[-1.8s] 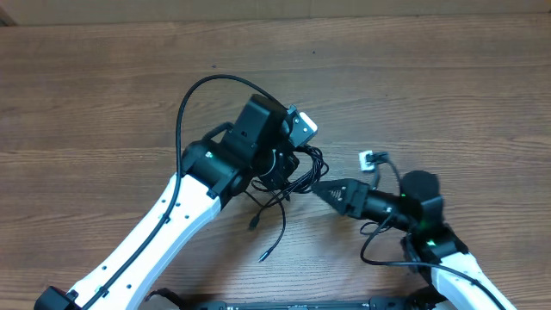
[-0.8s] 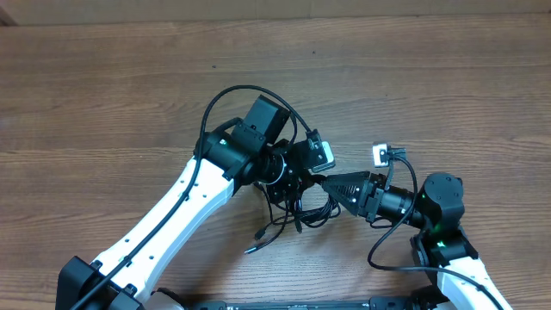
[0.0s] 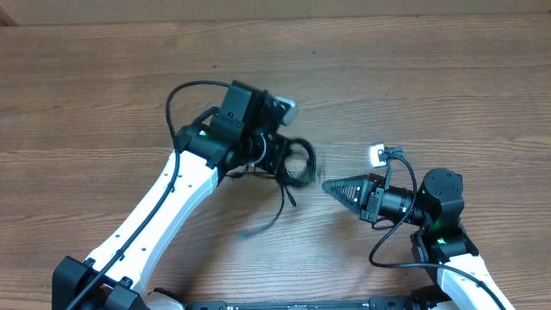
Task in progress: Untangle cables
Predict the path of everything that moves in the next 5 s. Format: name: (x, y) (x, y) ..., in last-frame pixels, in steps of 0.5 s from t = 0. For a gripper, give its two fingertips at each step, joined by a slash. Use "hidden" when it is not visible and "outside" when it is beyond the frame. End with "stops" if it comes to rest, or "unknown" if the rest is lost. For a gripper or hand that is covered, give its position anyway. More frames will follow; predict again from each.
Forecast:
tangled black cables: (286, 171) (270, 157) (280, 179) (281, 181) (281, 183) (282, 182) (279, 168) (267, 162) (250, 147) (263, 150) (270, 163)
robot's left gripper: (287, 151)/(287, 151) (261, 137)/(261, 137) (280, 158)/(280, 158) (283, 160)/(283, 160) (286, 163)/(286, 164) (286, 164)/(286, 164) (276, 144)/(276, 144) (240, 150)/(240, 150) (220, 128)/(221, 128) (255, 131)/(256, 131) (265, 143)/(265, 143)
robot's right gripper: (325, 186)/(325, 185) (322, 192)/(324, 187) (322, 184)/(331, 177) (327, 180)/(350, 167) (293, 183)/(321, 163) (311, 173)/(311, 173) (306, 187)/(306, 187) (315, 187)/(316, 187) (326, 176)/(336, 177) (291, 169)/(320, 168) (280, 180)/(309, 163)

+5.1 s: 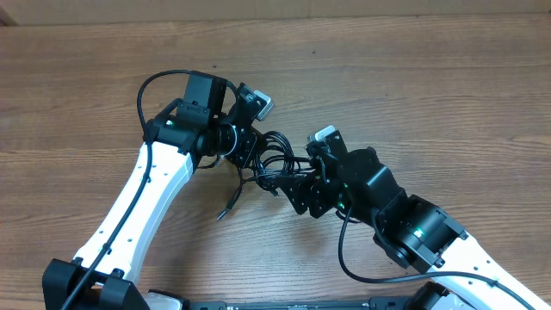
tangled black cables: (270, 165) (271, 172) (271, 177) (272, 177) (273, 177) (272, 175) (267, 168) (263, 161) (266, 159) stops
robot's left gripper: (265, 144)/(265, 144) (273, 149)/(273, 149) (270, 157)/(270, 157) (273, 158)/(273, 158) (277, 153)/(277, 153) (279, 154)/(279, 154) (266, 151)/(266, 151) (249, 140)/(249, 140) (257, 142)/(257, 142) (261, 143)/(261, 143) (261, 143)/(262, 144)
robot's right gripper: (280, 178)/(308, 160) (281, 179)/(303, 163) (274, 159)/(297, 142) (280, 170)/(299, 156) (280, 190)/(292, 179) (280, 187)/(282, 185) (300, 188)/(301, 187) (299, 198)/(324, 185) (283, 177)/(311, 162) (273, 157)/(298, 169) (284, 136)/(304, 156)

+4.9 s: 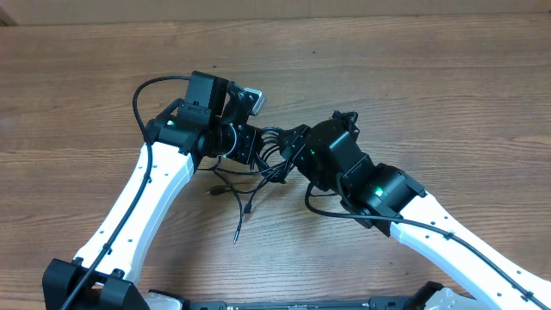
tangled black cables: (268, 162) (268, 162) (268, 164) (268, 164) (269, 162) (271, 163) (266, 168) (261, 162) (256, 155) (254, 168) (254, 168)
robot's left gripper: (261, 143)/(261, 143) (263, 144)/(263, 144) (264, 146)/(264, 146) (265, 146)/(265, 146) (267, 149)/(268, 149) (269, 153)/(270, 153) (263, 151)/(263, 151) (238, 136)/(239, 136) (246, 135)/(247, 135) (227, 149)/(267, 147) (233, 178)/(260, 155)
robot's right gripper: (283, 138)/(304, 157) (279, 125)/(294, 151) (287, 111)/(300, 139) (290, 96)/(292, 136) (289, 94)/(290, 125) (282, 108)/(289, 119) (286, 135)/(286, 135) (354, 138)/(354, 138) (387, 165)/(390, 167) (381, 162)/(393, 170) (370, 163)/(384, 173)

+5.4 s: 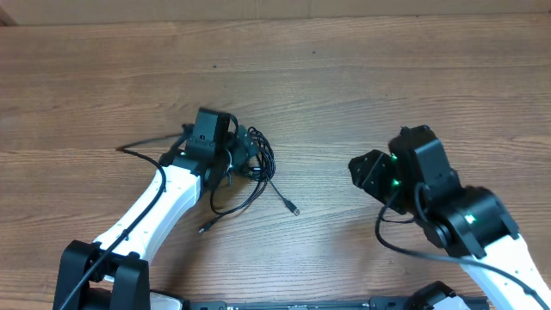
tangled black cables: (254, 168) (254, 168) (254, 168) (253, 173) (248, 158) (270, 161) (273, 152) (275, 146) (276, 154) (278, 156) (283, 151)
robot's left gripper: (223, 163)/(253, 140) (229, 130)/(255, 129) (240, 138)/(254, 140) (247, 139)/(247, 139) (243, 129)/(244, 129) (265, 133)/(265, 133) (285, 121)/(286, 121) (269, 125)/(269, 125) (272, 134)/(273, 134) (274, 137)/(274, 137) (273, 127)/(273, 127)
robot's right gripper: (352, 166)/(368, 176) (344, 174)/(358, 183) (342, 174)/(358, 184) (340, 173)/(360, 186) (333, 171)/(352, 184) (298, 174)/(316, 183) (296, 180)/(311, 187) (303, 177)/(317, 184) (310, 170)/(325, 167) (291, 169)/(308, 164) (282, 157)/(298, 160)

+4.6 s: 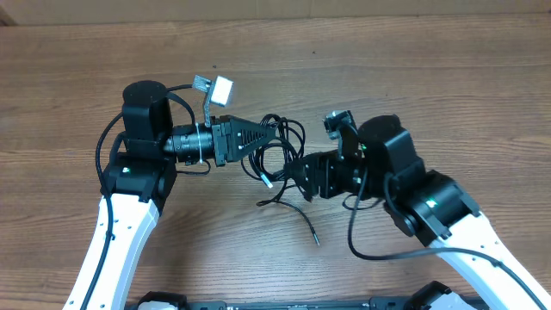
tangled black cables: (278, 156) (284, 150) (296, 166) (307, 183) (312, 189) (312, 189) (312, 189) (312, 190) (311, 192) (307, 191) (296, 167)
robot's left gripper: (274, 134)/(274, 134) (274, 125)/(274, 124) (268, 103)/(268, 103) (246, 143)/(255, 127) (230, 166)/(259, 140) stops
robot's right gripper: (287, 168)/(304, 163) (290, 157)/(305, 162) (324, 175)/(342, 180) (315, 174)/(345, 179) (307, 165)/(347, 175) (305, 159)/(344, 172) (313, 152)/(352, 166) (291, 152)/(322, 158) (291, 161)/(309, 163) (295, 165)/(295, 165) (300, 150)/(300, 150)

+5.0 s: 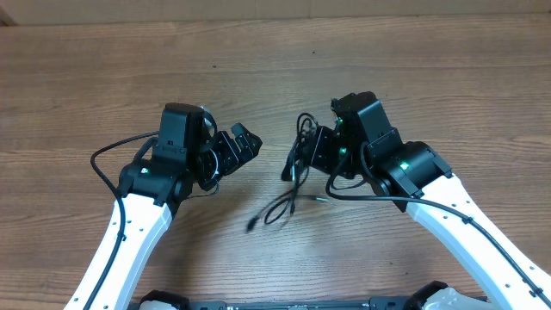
tangled black cables: (296, 167) (276, 168) (265, 173) (254, 178) (247, 183) (259, 189) (259, 189) (259, 189) (259, 189) (259, 187) (258, 185)
robot's left gripper: (229, 166)/(259, 141) (228, 166)/(259, 142) (243, 169)/(273, 165) (271, 168)/(271, 168) (226, 190)/(230, 188) (203, 213)/(237, 187) (229, 201)/(244, 180) (228, 196)/(244, 178) (230, 198)/(244, 179) (242, 191)/(242, 191) (241, 186)/(241, 185)
robot's right gripper: (300, 150)/(300, 150) (280, 151)/(280, 151) (270, 147)/(270, 147) (263, 147)/(264, 147) (305, 157)/(323, 161) (306, 157)/(337, 166) (306, 167)/(337, 175) (306, 167)/(337, 175) (306, 167)/(337, 176) (306, 167)/(338, 176) (296, 173)/(322, 183)

